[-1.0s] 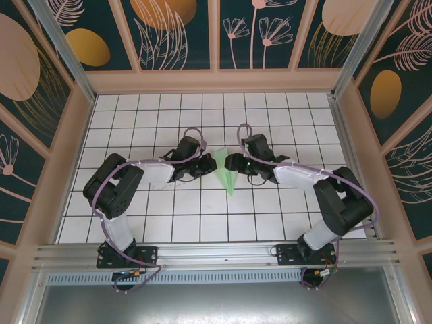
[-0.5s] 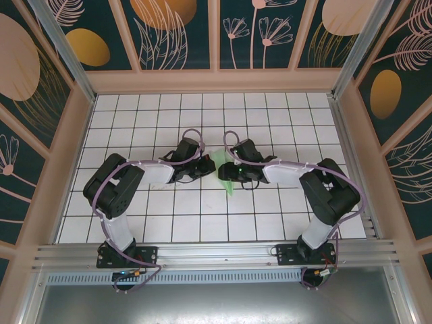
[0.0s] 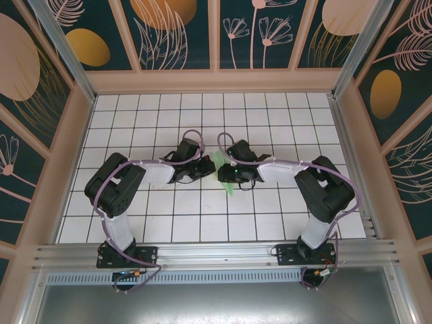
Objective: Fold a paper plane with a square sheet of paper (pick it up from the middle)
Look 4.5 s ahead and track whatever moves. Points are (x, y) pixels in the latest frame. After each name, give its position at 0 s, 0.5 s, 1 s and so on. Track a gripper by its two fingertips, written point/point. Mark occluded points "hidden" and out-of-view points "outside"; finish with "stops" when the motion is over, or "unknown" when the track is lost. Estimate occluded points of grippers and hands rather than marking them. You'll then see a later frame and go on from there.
green paper plane: (224, 169) (223, 167) (225, 158) (228, 143) (230, 134) stops
robot's left gripper: (215, 169)/(215, 169) (197, 157)/(208, 152) (178, 158)/(195, 148) (168, 156)/(186, 146) (164, 155)/(183, 146) (148, 122)/(171, 115) (109, 148)/(132, 138) (108, 152)/(132, 145) (114, 151)/(137, 146) (116, 148)/(140, 144)
robot's right gripper: (221, 177)/(228, 177) (224, 172)/(227, 172) (226, 172)/(227, 172) (229, 142)/(229, 142) (232, 138)/(235, 139) (235, 121)/(251, 123) (297, 130)/(319, 141) (302, 143)/(325, 151) (293, 145)/(316, 149) (293, 144)/(315, 148)

